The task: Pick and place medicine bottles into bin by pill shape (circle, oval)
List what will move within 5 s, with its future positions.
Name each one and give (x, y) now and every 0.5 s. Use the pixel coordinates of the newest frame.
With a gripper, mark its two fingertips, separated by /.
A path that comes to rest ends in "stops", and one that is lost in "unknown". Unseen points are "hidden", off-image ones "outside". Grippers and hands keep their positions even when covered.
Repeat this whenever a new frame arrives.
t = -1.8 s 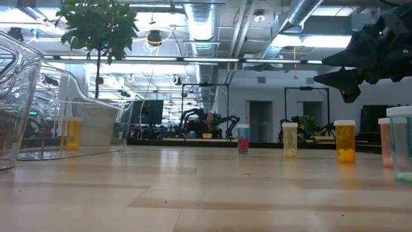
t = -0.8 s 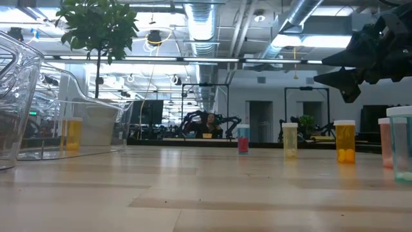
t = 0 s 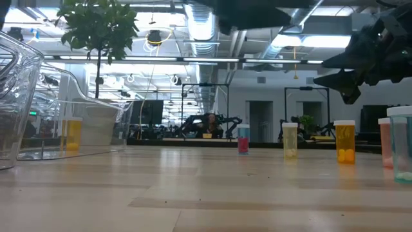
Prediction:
teal bottle with white pills: (404, 144) (404, 144) (404, 144) (404, 144) (404, 144) (405, 144) (408, 116) (408, 85) hidden hidden hidden
robot's left gripper: (294, 20)/(312, 3) (397, 53)/outside outside (403, 112)/outside (407, 113)/outside outside outside outside outside outside outside

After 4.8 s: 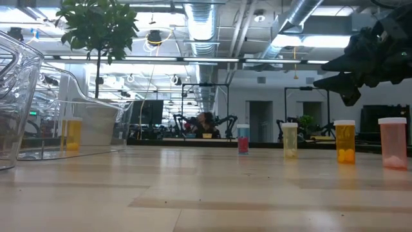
teal bottle with white pills: hidden hidden (96, 34) (93, 86) (99, 115) (104, 118) (108, 121) (105, 121) (101, 121) (100, 117) (93, 92)
robot's left gripper: outside outside (94, 25)/(102, 22) (94, 78)/(102, 77) (103, 102)/(110, 103) (103, 109)/(109, 110) (108, 110)/(114, 111) (108, 115)/(114, 117) (101, 119)/(107, 122) (103, 104)/(108, 107) (97, 77)/(101, 78)

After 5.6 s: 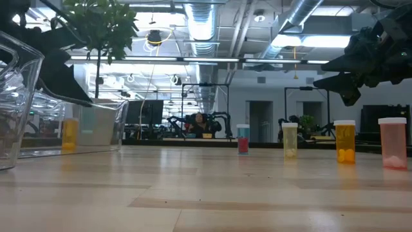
teal bottle with white pills: (88, 117) (87, 132) (91, 133) (95, 133) stops
robot's left gripper: (89, 105)/(91, 105) (89, 119)/(91, 121) (97, 118)/(100, 120) (99, 121)/(102, 123) (98, 121)/(102, 124) (99, 107)/(105, 112) (115, 59)/(123, 59) (196, 21)/(207, 16) (238, 76)/(251, 73) (248, 116)/(261, 117) (245, 125)/(257, 127)

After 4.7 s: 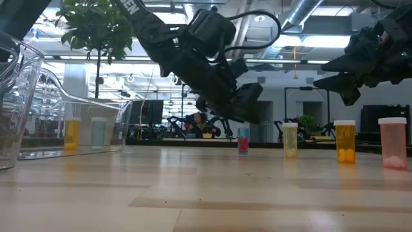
blue bottle with red pills: (243, 139) (243, 139) (245, 137) (247, 133) (230, 57) hidden hidden hidden hidden hidden hidden
robot's left gripper: (244, 123)/(257, 125) (247, 126)/(257, 127) (246, 128)/(253, 129) (248, 126)/(255, 127) (247, 57)/(253, 52) outside outside outside outside outside outside
robot's right gripper: (321, 70)/(315, 84) (321, 70)/(315, 84) (321, 70)/(315, 84) (321, 70)/(315, 84) (321, 70)/(315, 84) (321, 73)/(315, 87) (320, 81)/(315, 94) stops

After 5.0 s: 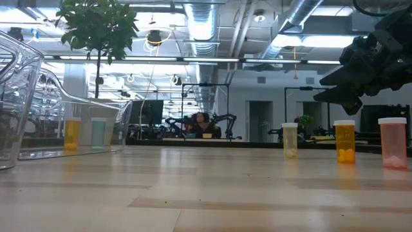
robot's left gripper: outside outside outside outside outside (264, 25)/(275, 20) (261, 65)/(272, 57) (277, 72)/(288, 64) (291, 104)/(300, 104) (287, 114)/(296, 113) (289, 115)/(298, 115)

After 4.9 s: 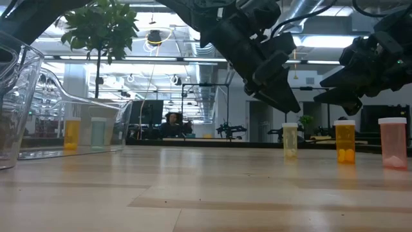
pale yellow pill bottle: (290, 141) (290, 141) (290, 141) (290, 141) (292, 140) (255, 77) (172, 10) (84, 37) (51, 88) (50, 113) (59, 119)
robot's left gripper: (289, 113)/(297, 113) (287, 127)/(295, 129) (290, 126)/(295, 126) (289, 128)/(293, 128) (291, 126)/(294, 126) (267, 70)/(270, 66) outside (81, 28)/(86, 25) (47, 79)/(54, 76) (50, 100)/(57, 100) (58, 105)/(65, 106)

